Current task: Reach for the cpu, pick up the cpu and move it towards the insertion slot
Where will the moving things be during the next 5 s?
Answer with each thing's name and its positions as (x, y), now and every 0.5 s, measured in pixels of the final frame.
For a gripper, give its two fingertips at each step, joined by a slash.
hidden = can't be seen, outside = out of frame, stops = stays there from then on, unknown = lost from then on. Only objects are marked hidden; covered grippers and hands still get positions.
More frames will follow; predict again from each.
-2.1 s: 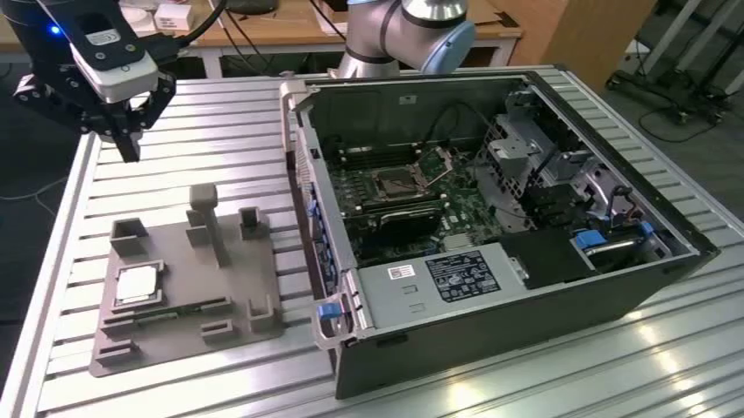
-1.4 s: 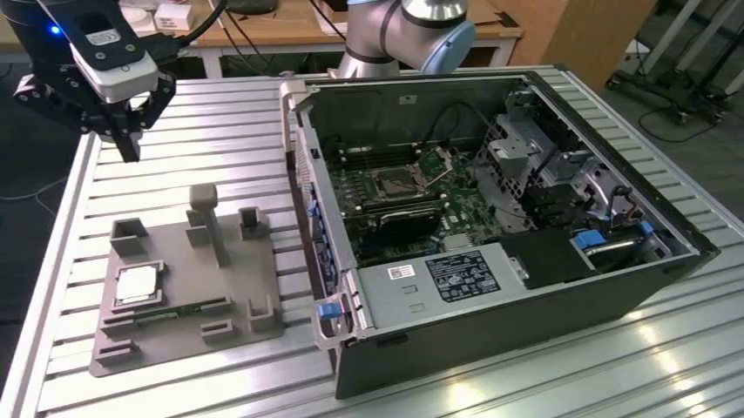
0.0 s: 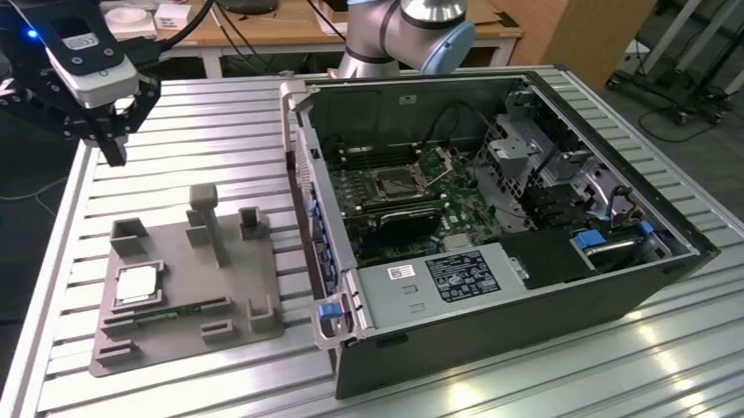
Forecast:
gripper: (159, 209)/(158, 209) (158, 210)/(158, 210) (158, 211)/(158, 211) (158, 213)/(158, 213) (158, 214)/(158, 214) (159, 215)/(158, 215) (159, 216)/(158, 216) (159, 219)/(159, 219) (157, 222)/(157, 222) (153, 225)/(153, 226) (150, 229)/(150, 229)

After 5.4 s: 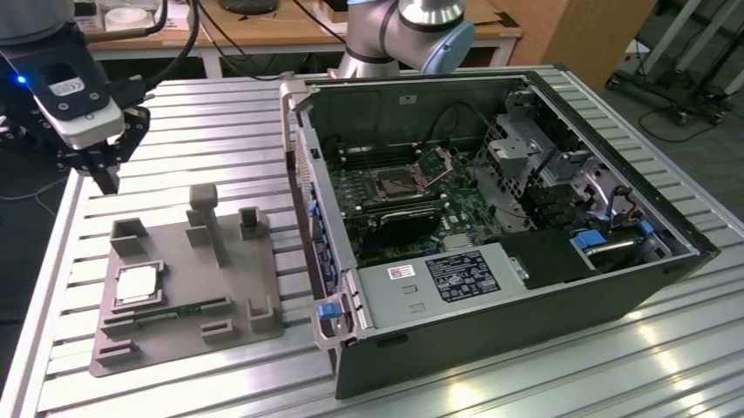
gripper: (150, 233)/(149, 233) (152, 238)/(145, 239) (157, 241)/(133, 244) (164, 243)/(124, 249) (165, 248)/(125, 254) (165, 252)/(126, 258) (166, 257)/(127, 263) (166, 261)/(128, 266) (167, 263)/(129, 269) (175, 273)/(127, 281) (176, 279)/(128, 287)

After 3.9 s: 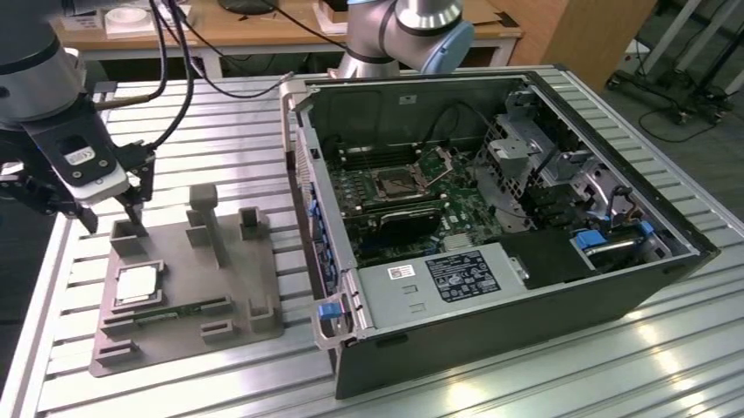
gripper: (167, 263)/(129, 269) (174, 271)/(129, 279) (176, 278)/(128, 286) (177, 285)/(129, 293) (178, 294)/(131, 302) (179, 301)/(132, 309) (178, 301)/(131, 309) (178, 301)/(131, 309) (178, 301)/(131, 310) (179, 304)/(132, 312) (180, 308)/(133, 316)

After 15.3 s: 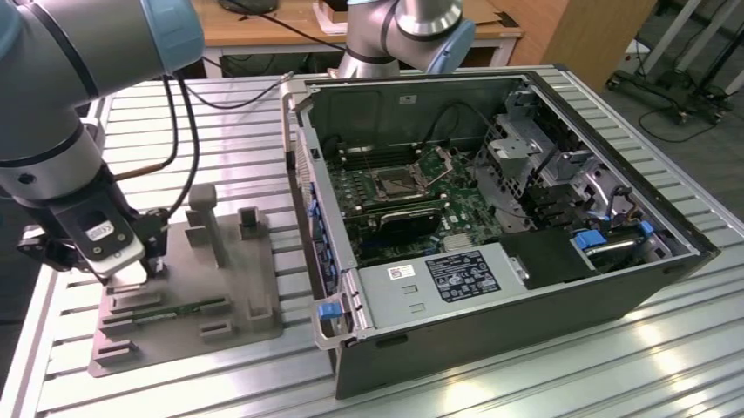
silver square CPU: (127, 271) (125, 268) (124, 266) (123, 263) (121, 261) stops

